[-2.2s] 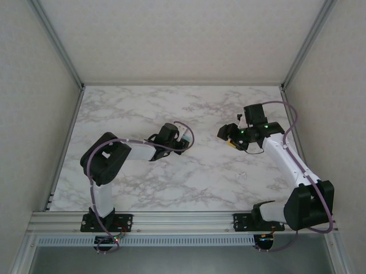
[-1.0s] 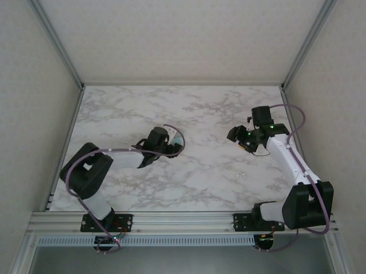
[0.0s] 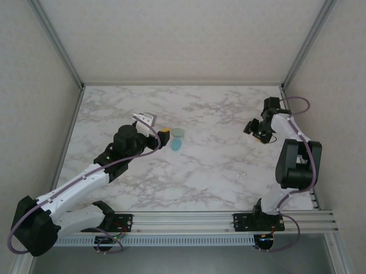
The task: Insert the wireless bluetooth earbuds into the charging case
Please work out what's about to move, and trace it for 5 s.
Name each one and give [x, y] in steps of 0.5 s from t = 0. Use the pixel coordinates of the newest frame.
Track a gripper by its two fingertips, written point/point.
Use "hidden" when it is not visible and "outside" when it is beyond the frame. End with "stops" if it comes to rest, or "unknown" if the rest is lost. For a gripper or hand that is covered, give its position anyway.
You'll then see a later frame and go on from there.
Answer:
white charging case: [250, 138] [250, 138] [250, 138] hidden hidden [221, 120] [208, 126] [203, 126] [202, 125] stops
robot's left gripper: [150, 122]/[167, 128] [146, 123]/[164, 129] [148, 124]/[165, 130] [148, 124]/[166, 130] [147, 119]/[165, 123] [151, 111]/[169, 111] [158, 108]/[173, 109] [172, 112]/[183, 116] [186, 118]/[195, 123] [188, 119]/[196, 124] [192, 120]/[199, 124]
robot's right gripper: [246, 133]/[256, 139] [246, 129]/[255, 135] [242, 136]/[252, 140] [243, 140]/[253, 142] [240, 141]/[248, 143] [221, 123]/[229, 121] [205, 132]/[211, 125] [202, 131]/[207, 123] [200, 131]/[204, 122] stops

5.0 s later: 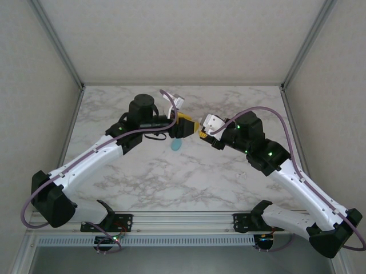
white charging case: [201, 124] [201, 124] [199, 122] [194, 120] [191, 117] [191, 116] [191, 117] [190, 117] [188, 117] [185, 118] [183, 118]
robot's left gripper: [192, 120]/[199, 125] [201, 123]/[205, 125] [201, 124]/[203, 126] [191, 117]/[192, 120] [188, 115]/[190, 119] [190, 117]/[192, 120] [189, 118]/[191, 121] [188, 116]/[190, 119] [188, 117]/[190, 121] [183, 117]/[185, 121] [180, 119]/[182, 123]
robot's right gripper: [199, 131]/[204, 122] [198, 130]/[203, 121] [198, 132]/[204, 120] [210, 129]/[218, 119] [197, 121]/[201, 117] [197, 116]/[200, 114] [198, 114]/[202, 111] [196, 119]/[200, 116] [196, 110]/[201, 107] [222, 107]/[233, 108] [243, 163]/[252, 170]

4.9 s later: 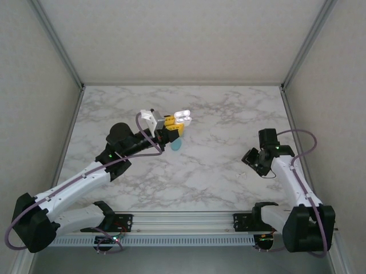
white earbud: [244, 174] [244, 174] [244, 174] [244, 174] [244, 174] [244, 175] [244, 176] [245, 176] [232, 161] [216, 142] [200, 123]
robot's left gripper: [180, 119]/[182, 123] [180, 120]/[182, 124] [180, 121]/[183, 125] [181, 122]/[183, 126] [181, 123]/[183, 126] [181, 123]/[183, 127] [181, 124]/[183, 127] [181, 123]/[183, 127] [181, 122]/[183, 125] [186, 122]/[188, 125] [187, 122]/[189, 125]
robot's right gripper: [244, 161]/[253, 168] [240, 167]/[247, 172] [240, 173]/[246, 176] [244, 172]/[248, 175] [241, 170]/[249, 174] [239, 174]/[245, 178] [240, 176]/[245, 178] [241, 175]/[247, 178] [242, 172]/[247, 174] [231, 132]/[237, 133] [202, 113]/[207, 112]

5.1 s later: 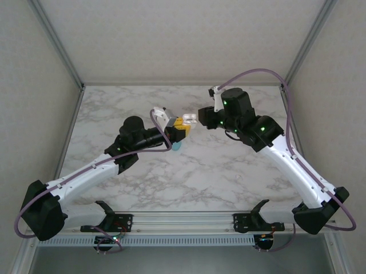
white earbud: [197, 119] [191, 119] [189, 118] [189, 118] hidden hidden [191, 118] stops
robot's right gripper: [199, 112]/[204, 111] [192, 114]/[197, 112] [190, 115]/[195, 113] [188, 116]/[195, 114] [187, 116]/[196, 113] [187, 114]/[198, 111] [239, 113]/[250, 116] [235, 161]/[245, 166] [237, 161]/[246, 167] [233, 171]/[241, 176] [227, 175]/[235, 179]

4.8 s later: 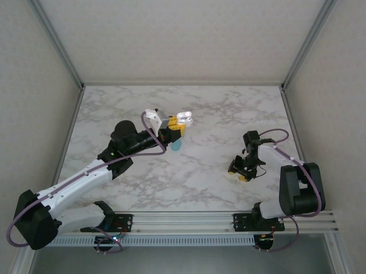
robot's right gripper: [230, 174]/[238, 179] [224, 177]/[232, 181] [226, 176]/[235, 178] [225, 182]/[235, 184] [225, 180]/[235, 183] [223, 179]/[234, 181] [222, 184]/[232, 187] [226, 180]/[235, 182] [226, 183]/[234, 184] [226, 183]/[232, 184] [226, 181]/[231, 182]

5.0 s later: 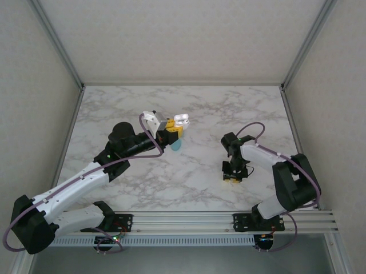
white charging case: [181, 121] [185, 123] [187, 120] [189, 119] [190, 118] [190, 118] [189, 117] [189, 117] [190, 117] [190, 121] [189, 124]
white earbud: [186, 122] [189, 124] [191, 121] [193, 119] hidden hidden hidden hidden [194, 118] [194, 121] [193, 125]
white earbud: [232, 180] hidden hidden [198, 115] [189, 117] [186, 118] [186, 118] [185, 118] [187, 118] [187, 122] [186, 126]
robot's left gripper: [179, 123]/[181, 126] [182, 125]/[185, 128] [185, 121]/[187, 124] [187, 121]/[190, 123] [188, 119]/[190, 122] [187, 118]/[190, 120] [187, 117]/[190, 119] [187, 117]/[190, 120] [187, 117]/[190, 120] [187, 122]/[189, 126] [187, 126]/[189, 129]
robot's right gripper: [226, 181]/[231, 182] [220, 148]/[225, 149] [211, 120]/[216, 122] [200, 110]/[204, 113] [186, 111]/[190, 114] [186, 111]/[190, 113] [184, 112]/[188, 114] [185, 112]/[191, 115] [192, 110]/[200, 112] [208, 102]/[218, 107] [195, 104]/[204, 109]

